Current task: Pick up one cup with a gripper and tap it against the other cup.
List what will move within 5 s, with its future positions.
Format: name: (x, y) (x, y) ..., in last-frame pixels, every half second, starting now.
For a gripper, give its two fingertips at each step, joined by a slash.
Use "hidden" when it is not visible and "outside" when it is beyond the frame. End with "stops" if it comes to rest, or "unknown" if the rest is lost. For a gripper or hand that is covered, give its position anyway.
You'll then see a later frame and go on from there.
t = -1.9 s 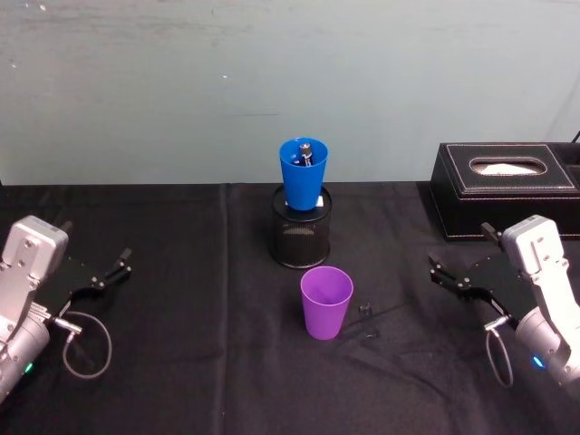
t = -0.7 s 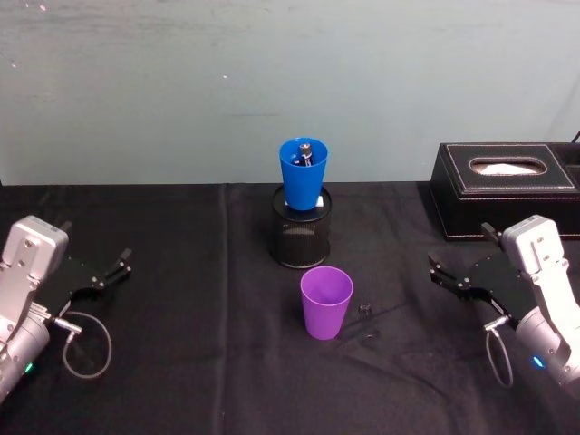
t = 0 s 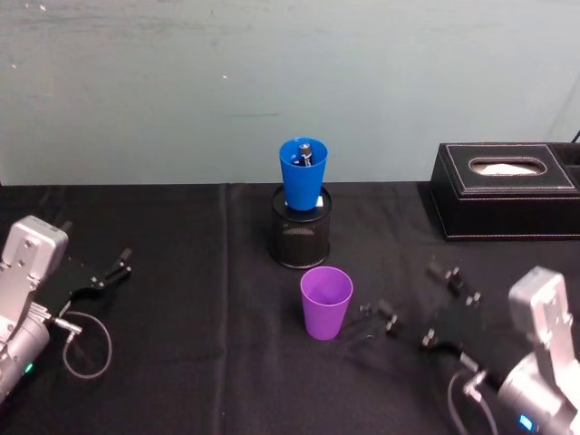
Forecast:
purple plastic cup: (326, 302) (326, 302) (326, 302) (326, 302) (324, 302) (320, 276) (311, 247) (304, 224) stops
robot's right gripper: (384, 303)/(429, 267) (332, 346)/(372, 305) (314, 318)/(353, 280) (303, 311)/(341, 273) (306, 306)/(337, 276) (303, 281)/(332, 252) (289, 236)/(320, 204) (285, 226)/(315, 196) stops

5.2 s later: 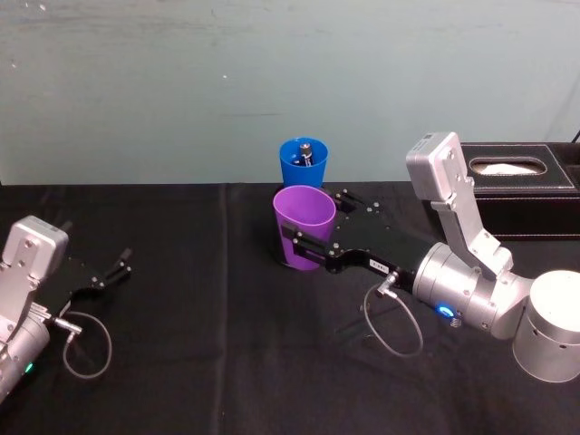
purple plastic cup: (304, 227) (304, 227) (304, 227) (304, 227) (304, 227) (302, 232) (299, 239) (301, 237) (306, 227) (309, 213) (308, 195)
robot's right gripper: (285, 228)/(316, 197) (285, 228)/(316, 197) (285, 228)/(316, 197) (285, 228)/(316, 197) (285, 228)/(316, 197) (285, 228)/(316, 197) (283, 234)/(313, 204) (279, 252)/(308, 224) (285, 240)/(315, 214) (291, 210)/(323, 187) (290, 193)/(322, 171)

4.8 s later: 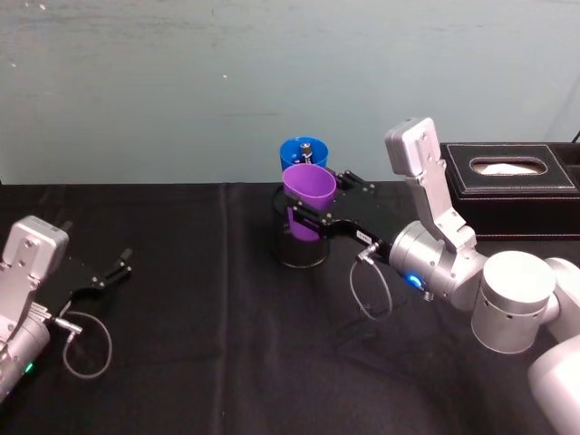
purple plastic cup: (308, 200) (309, 188) (308, 183) (308, 179) stops
robot's right gripper: (290, 199)/(322, 176) (292, 184)/(324, 163) (290, 172)/(323, 153) stops

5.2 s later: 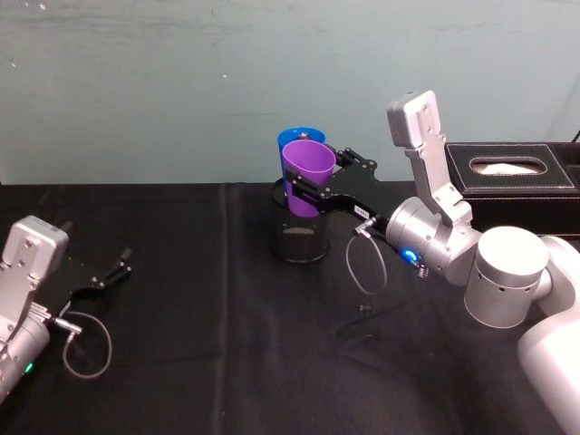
purple plastic cup: (307, 177) (307, 177) (307, 177) (307, 177) (307, 177) (307, 177) (307, 177) (307, 177) (309, 196) (317, 244) (325, 293)
robot's right gripper: (290, 173)/(322, 153) (290, 173)/(322, 153) (290, 173)/(322, 153) (290, 173)/(322, 153) (290, 173)/(322, 153) (290, 173)/(322, 153) (290, 173)/(322, 153) (290, 173)/(322, 153) (289, 180)/(321, 159) (291, 235)/(325, 209) (305, 296)/(340, 268)

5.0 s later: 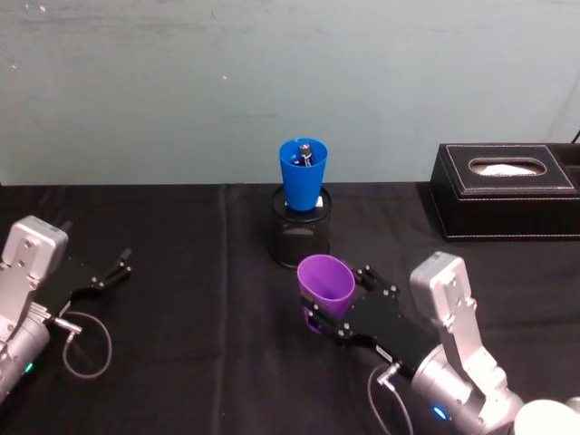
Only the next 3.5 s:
purple plastic cup: (325, 293) (325, 301) (325, 309) (324, 317) stops
robot's right gripper: (305, 296)/(340, 268) (305, 314)/(339, 288) (302, 315)/(342, 285) (297, 315)/(345, 279) (338, 264)/(395, 234) (421, 261)/(482, 250) (426, 268)/(487, 258) (425, 267)/(486, 256)

